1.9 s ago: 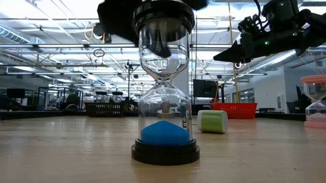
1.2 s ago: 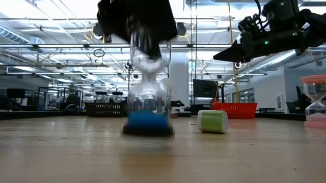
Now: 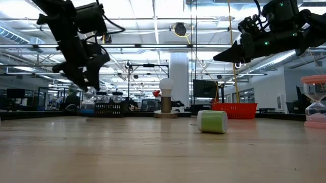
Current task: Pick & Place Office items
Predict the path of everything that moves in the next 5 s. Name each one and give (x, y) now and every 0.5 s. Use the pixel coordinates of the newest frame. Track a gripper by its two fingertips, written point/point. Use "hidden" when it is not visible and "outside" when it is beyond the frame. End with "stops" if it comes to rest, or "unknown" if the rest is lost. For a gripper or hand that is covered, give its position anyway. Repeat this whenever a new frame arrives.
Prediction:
black hourglass with blue sand: (88, 99) (94, 102) (97, 103) (98, 103) (99, 103) (99, 102) (102, 94) (105, 85) (107, 96) (107, 102) (106, 103)
robot's left gripper: (89, 91)/(99, 91) (93, 95)/(103, 94) (91, 94)/(105, 91) (83, 88)/(100, 86) (91, 96)/(104, 96) (92, 96)/(101, 96) (101, 69)/(110, 69) (101, 79)/(109, 80) (102, 88)/(110, 90) (101, 94)/(109, 96) (98, 98)/(107, 101)

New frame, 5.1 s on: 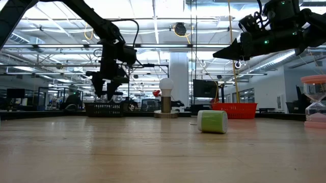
robot's left gripper: (98, 98)/(107, 101) (99, 92)/(107, 95) (104, 75)/(108, 76) (120, 67)/(120, 67) (130, 52)/(130, 52) stops
robot's right gripper: (214, 61)/(214, 61) (214, 61)/(214, 61) (214, 61)/(214, 61) (213, 54)/(213, 54) (212, 62)/(212, 62) (214, 64)/(214, 64) (218, 80)/(219, 81) (211, 95)/(221, 99) (216, 85)/(217, 85) (217, 99)/(218, 99) (199, 103)/(209, 110)

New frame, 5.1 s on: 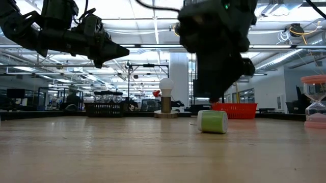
green USB charger: (212, 121) (216, 121) (246, 119) (247, 119) (248, 120) hidden hidden hidden hidden hidden hidden
robot's right gripper: (197, 106)/(209, 113) (211, 138)/(219, 139) (245, 134)/(251, 131) (241, 127)/(252, 122) (244, 141)/(254, 138) (245, 91)/(252, 95) outside outside outside outside outside

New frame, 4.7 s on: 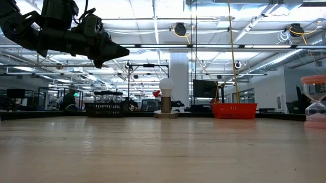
red rectangular block: hidden hidden hidden hidden hidden hidden (320, 121) (286, 130) (226, 131) (203, 126) (205, 125)
robot's right gripper: outside outside outside outside outside outside outside (290, 153)/(251, 143) (226, 144)/(221, 142) (199, 111)/(195, 111) (209, 130)/(185, 124)

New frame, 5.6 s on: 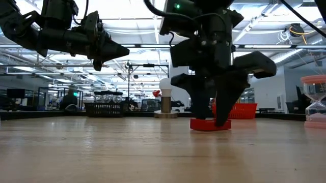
red rectangular block: (210, 125) (200, 123) (202, 120) (215, 107) (232, 88) (236, 95) hidden hidden hidden hidden hidden
robot's right gripper: (215, 136)/(199, 134) (202, 132)/(198, 130) (203, 137)/(200, 135) (217, 98)/(216, 97) (231, 95)/(235, 94) (234, 101)/(241, 101) (241, 113)/(248, 112) (239, 111)/(248, 111) (230, 87)/(233, 88) (221, 61)/(221, 61) (224, 46)/(224, 46)

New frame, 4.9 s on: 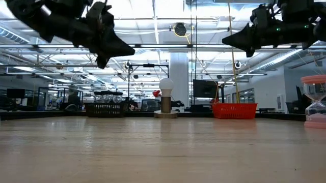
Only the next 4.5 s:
purple USB charger: hidden hidden hidden hidden hidden (2, 121) (82, 119) (182, 117) (244, 116) (249, 120)
robot's left gripper: (135, 51)/(135, 51) (126, 40)/(125, 35) (97, 21)/(94, 15) (4, 64)/outside (7, 91)/outside outside (134, 90)/(133, 87) (224, 99)/(227, 99) (243, 111)/(246, 112) (220, 91)/(222, 90)
robot's right gripper: (223, 46)/(223, 46) (226, 44)/(226, 44) (225, 46)/(225, 46) (233, 46)/(233, 46) stops

